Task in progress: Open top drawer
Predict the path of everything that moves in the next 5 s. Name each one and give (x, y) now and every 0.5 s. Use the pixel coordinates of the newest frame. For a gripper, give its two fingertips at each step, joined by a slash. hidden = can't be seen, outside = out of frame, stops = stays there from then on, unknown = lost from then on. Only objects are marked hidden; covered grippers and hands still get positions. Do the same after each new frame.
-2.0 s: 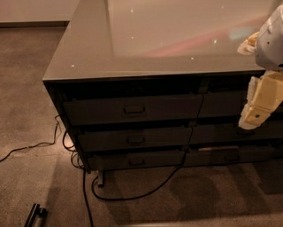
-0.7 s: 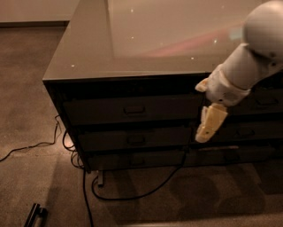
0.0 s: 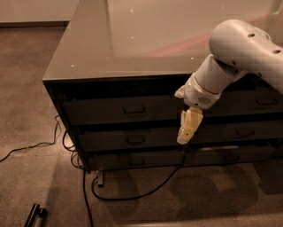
robot gripper: (181, 141)/(176, 95) (169, 143)/(165, 96) (159, 141)/(155, 93) (156, 137)/(153, 91) (155, 136)/(152, 93) (152, 130)/(150, 89) (149, 125)/(148, 86) (149, 129)/(148, 92) (149, 130)/(150, 96) (150, 127)/(152, 98) (152, 118)/(151, 102)

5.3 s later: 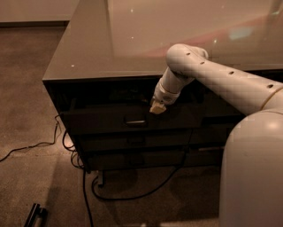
gray drawer with metal handle: (134, 115) (134, 118) (134, 120) (134, 120) (134, 124) (135, 127) (135, 134) (135, 136) (135, 135) (135, 133) (135, 133)
green chip bag: (129, 92) (129, 96) (129, 98) (129, 98) (130, 102) (130, 106) (131, 113) (131, 115) (131, 115) (131, 112) (131, 111)
robot gripper: (153, 112)/(151, 104) (152, 121)/(153, 100) (155, 133)/(156, 96) (159, 150)/(159, 108) (159, 153)/(161, 115) (161, 144)/(161, 122) (163, 145)/(160, 133) (163, 148)/(160, 136) (161, 148)/(159, 135) (161, 157)/(159, 131) (160, 166)/(160, 129)

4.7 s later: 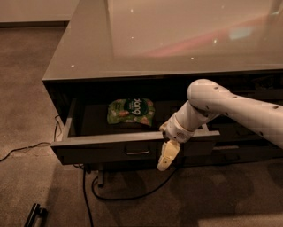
gray drawer with metal handle: (135, 133) (135, 133) (135, 136) (136, 144) (136, 146) (136, 144) stops
green chip bag: (131, 111) (131, 111) (131, 116) (131, 126) (132, 129) (131, 126) stops
robot gripper: (161, 168)/(161, 129) (159, 165)/(160, 130) (160, 163)/(163, 136) (165, 167)/(164, 151) (166, 170)/(165, 154) (165, 171)/(166, 146) (165, 181)/(168, 135) (163, 174)/(166, 127) (161, 164)/(165, 116) (160, 153)/(161, 121) (159, 142)/(158, 127)

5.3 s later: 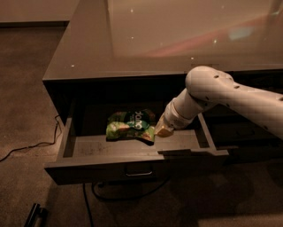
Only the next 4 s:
gray drawer with metal handle: (136, 144) (136, 144) (136, 144) (136, 146) (137, 150) (137, 152) (138, 156) (138, 161) (139, 166)
green chip bag: (131, 125) (131, 126) (131, 126) (132, 128) (132, 133) (132, 136) (132, 141) (133, 147) (133, 152)
robot gripper: (158, 134)/(156, 131) (160, 140)/(157, 136) (161, 146)/(158, 142) (162, 152)/(160, 148) (164, 159)/(162, 155) (165, 162)/(162, 158) (165, 168)/(163, 154) (166, 176)/(165, 145) (166, 183)/(167, 137)

